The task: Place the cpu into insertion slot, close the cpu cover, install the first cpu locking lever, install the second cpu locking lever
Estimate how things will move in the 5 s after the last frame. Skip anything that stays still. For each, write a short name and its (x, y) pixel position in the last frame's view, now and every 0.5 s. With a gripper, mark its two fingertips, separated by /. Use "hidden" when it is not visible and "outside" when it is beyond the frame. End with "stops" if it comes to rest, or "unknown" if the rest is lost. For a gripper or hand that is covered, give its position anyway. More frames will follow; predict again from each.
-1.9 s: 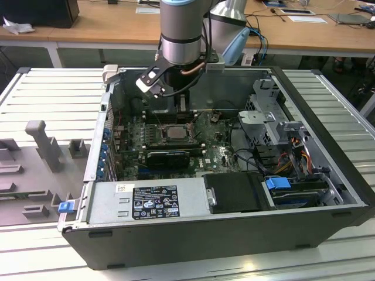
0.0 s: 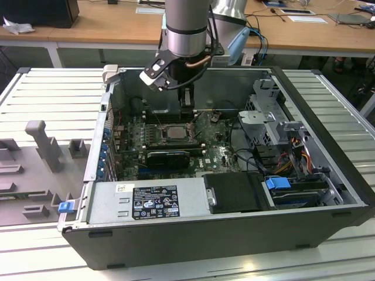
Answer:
metal CPU socket cover: (196, 122) (196, 122) (196, 122) (196, 122) (196, 122) (196, 122) (196, 122) (194, 121) (190, 121) (182, 128) (176, 132)
gripper: (185, 125)/(185, 125) (186, 124)/(186, 124) (193, 121)/(193, 121) (202, 121)/(202, 121) (212, 121)/(212, 121) (216, 124)/(216, 124) (212, 125)/(212, 125) (209, 125)/(209, 125) (201, 126)/(201, 126) (192, 127)/(192, 127) (187, 130)/(187, 130)

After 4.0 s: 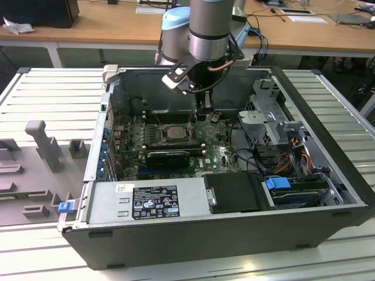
metal CPU socket cover: (190, 121) (182, 128) (176, 132) stops
gripper: (201, 126)/(201, 126) (192, 127)/(192, 127) (187, 130)/(187, 130) (185, 132)/(185, 132) (180, 132)/(180, 132) (175, 133)/(175, 132) (174, 130)/(174, 130) (174, 125)/(174, 125) (175, 118)/(175, 118) (175, 114)/(175, 114) (175, 113)/(175, 113)

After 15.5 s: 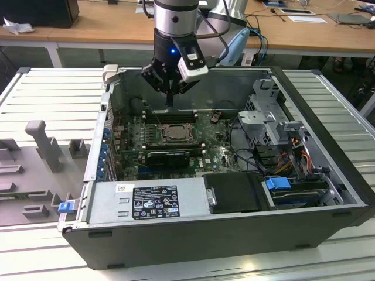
gripper: (169, 112)/(169, 112) (169, 112)/(169, 112) (169, 112)/(169, 112) (169, 112)/(169, 112) (169, 112)/(169, 112) (168, 112)/(168, 112) (164, 113)/(164, 113) (157, 114)/(157, 114) (156, 117)/(156, 117) (149, 119)/(148, 119) (147, 119)/(146, 119)

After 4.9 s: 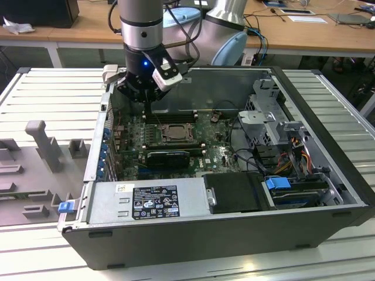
metal CPU locking lever: (155, 116) (155, 116) (157, 116) (162, 115) (170, 118) (173, 119) (173, 119) (174, 120) stops
gripper: (147, 120)/(147, 120) (145, 118)/(145, 118) (147, 116)/(147, 116) (157, 116)/(157, 116) (169, 117)/(168, 117) (172, 119)/(171, 119) (173, 120)/(172, 120) (176, 122)/(175, 122) (178, 122)/(178, 122) (180, 124)/(180, 124) (181, 125)/(181, 125)

